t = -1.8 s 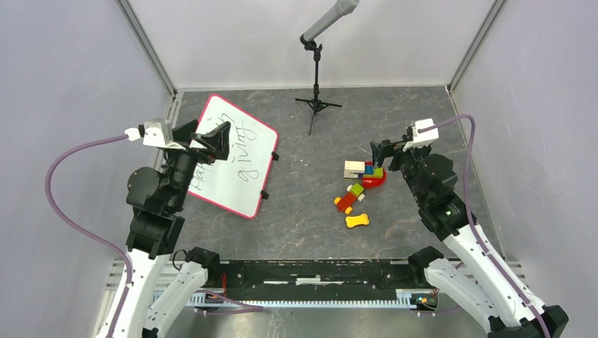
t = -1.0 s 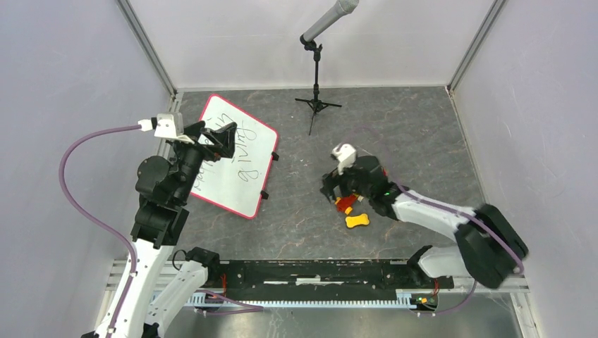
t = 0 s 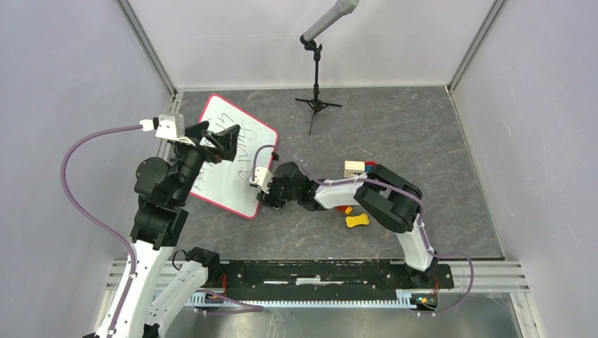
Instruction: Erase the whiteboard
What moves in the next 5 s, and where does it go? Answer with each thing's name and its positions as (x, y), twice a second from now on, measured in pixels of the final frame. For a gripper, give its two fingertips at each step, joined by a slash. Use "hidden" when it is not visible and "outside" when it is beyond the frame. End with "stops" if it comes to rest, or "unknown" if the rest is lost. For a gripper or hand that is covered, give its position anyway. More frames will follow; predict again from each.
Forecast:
red-framed whiteboard: (233, 158) (240, 163) (251, 171) (264, 182) stops
yellow bone-shaped eraser: (357, 220) (357, 220) (357, 220) hidden hidden hidden (357, 220) (356, 215) (360, 206) stops
robot's right gripper: (263, 202)/(266, 191) (263, 198)/(264, 196) (281, 211)/(282, 208) (302, 225)/(304, 220) (322, 233)/(337, 214) (343, 214)/(370, 215) (348, 222)/(372, 229) (353, 216)/(365, 224) (358, 195)/(376, 200) (362, 199)/(381, 205) (367, 194)/(378, 197)

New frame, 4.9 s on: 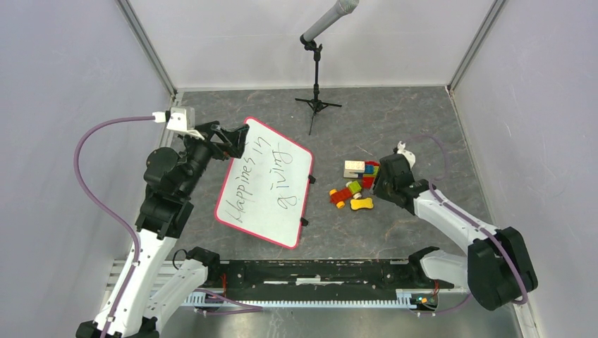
yellow bone-shaped eraser: (362, 204) (356, 210) (351, 214) (346, 216) (346, 217) hidden hidden (312, 190) (277, 160) (256, 148) (246, 146)
robot's left gripper: (218, 121)/(246, 124) (219, 121)/(247, 124) (221, 121)/(249, 124) (222, 121)/(249, 124) (224, 122)/(251, 125) (227, 123)/(253, 126) (216, 133)/(244, 132) (211, 148)/(237, 141) (230, 135)/(249, 126) (239, 129)/(249, 124) (243, 131)/(249, 128)
robot's right gripper: (371, 188)/(381, 192) (360, 199)/(371, 199) (346, 222)/(358, 220) (348, 203)/(365, 196) (336, 220)/(353, 203) (339, 220)/(348, 209) (340, 219)/(345, 213) (313, 195)/(317, 189) (277, 168)/(282, 163) (251, 150)/(257, 146) (245, 154)/(255, 147)

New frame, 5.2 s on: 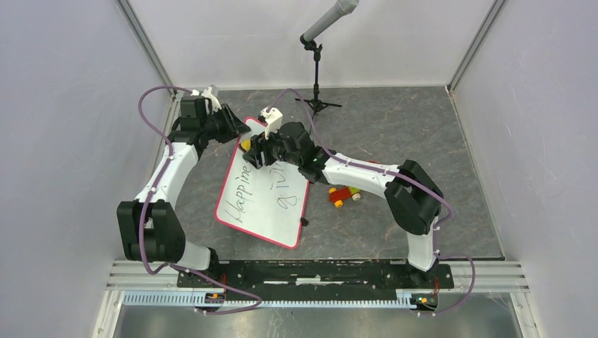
yellow bone-shaped eraser: (246, 146) (245, 144) (245, 145) (247, 142) (262, 139) (264, 135) (269, 132) (252, 135) (254, 142) (255, 153) (245, 164)
robot's right gripper: (244, 155)/(256, 146) (244, 152)/(254, 144) (243, 150)/(252, 143) (248, 145)/(253, 141) (261, 143)/(266, 140) (254, 141)/(259, 138) (268, 136)/(273, 134) (252, 138)/(257, 135) (254, 146)/(259, 142) (249, 162)/(253, 158) (248, 166)/(252, 162)

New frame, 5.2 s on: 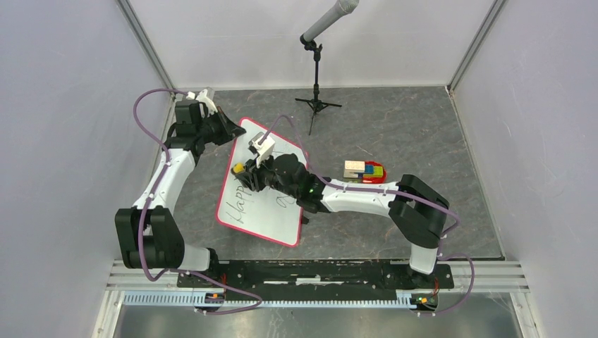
yellow bone-shaped eraser: (238, 169) (253, 171) (239, 176) (255, 187) (243, 189) (255, 198) (258, 201) (253, 200) (243, 195) (234, 191) (229, 193)
robot's left gripper: (244, 131)/(244, 131) (245, 130)/(245, 130) (244, 130)/(244, 130) (244, 130)/(244, 130) (242, 129)/(242, 129) (240, 132)/(246, 129) (221, 149)/(241, 139) (230, 162)/(237, 158) (234, 158)/(239, 157) stops
robot's right gripper: (237, 174)/(242, 170) (251, 176)/(256, 172) (231, 181)/(236, 176) (258, 193)/(263, 188) (234, 188)/(239, 182) (258, 204)/(262, 199) (260, 205)/(265, 200) (254, 204)/(258, 198) (248, 199)/(252, 194) (232, 195)/(237, 189) (245, 193)/(250, 187)

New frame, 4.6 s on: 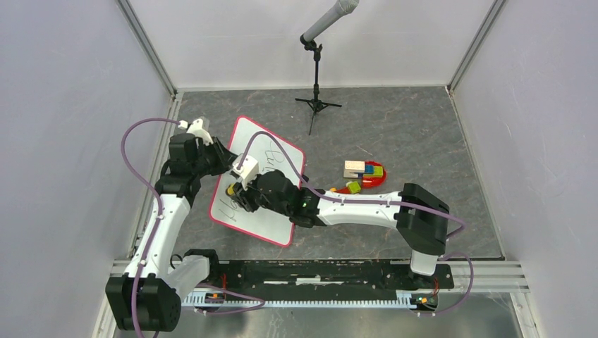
yellow bone-shaped eraser: (232, 190) (228, 194) (226, 197) (234, 202) (240, 212) (235, 214) (236, 214) (240, 214) (243, 199) (238, 191) (220, 205)
robot's right gripper: (232, 194)/(236, 188) (247, 194)/(252, 189) (221, 200)/(226, 194) (247, 209)/(251, 203) (222, 211)/(226, 204) (248, 223)/(252, 217) (220, 212)/(223, 205) (249, 222)/(252, 215) (224, 208)/(228, 201) (244, 193)/(249, 188) (219, 209)/(223, 203)

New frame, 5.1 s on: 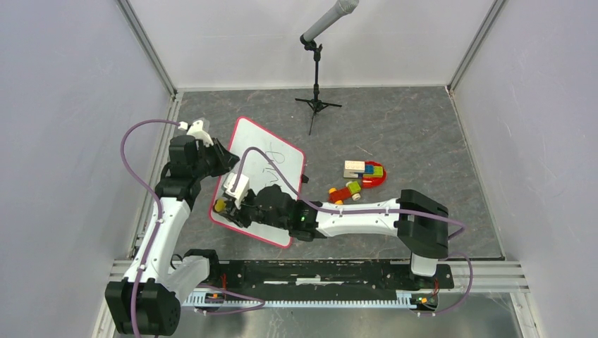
yellow bone-shaped eraser: (221, 205) (228, 185) (255, 180) (276, 192) (254, 202) (282, 197) (260, 194) (286, 190) (262, 190) (283, 181) (270, 181)
robot's right gripper: (220, 211)/(224, 205) (229, 189)/(233, 183) (251, 181)/(256, 177) (277, 195)/(282, 192) (253, 208)/(257, 202) (283, 200)/(288, 197) (255, 198)/(260, 194) (288, 196)/(292, 192) (262, 194)/(267, 189) (281, 184)/(286, 181) (272, 184)/(277, 181)

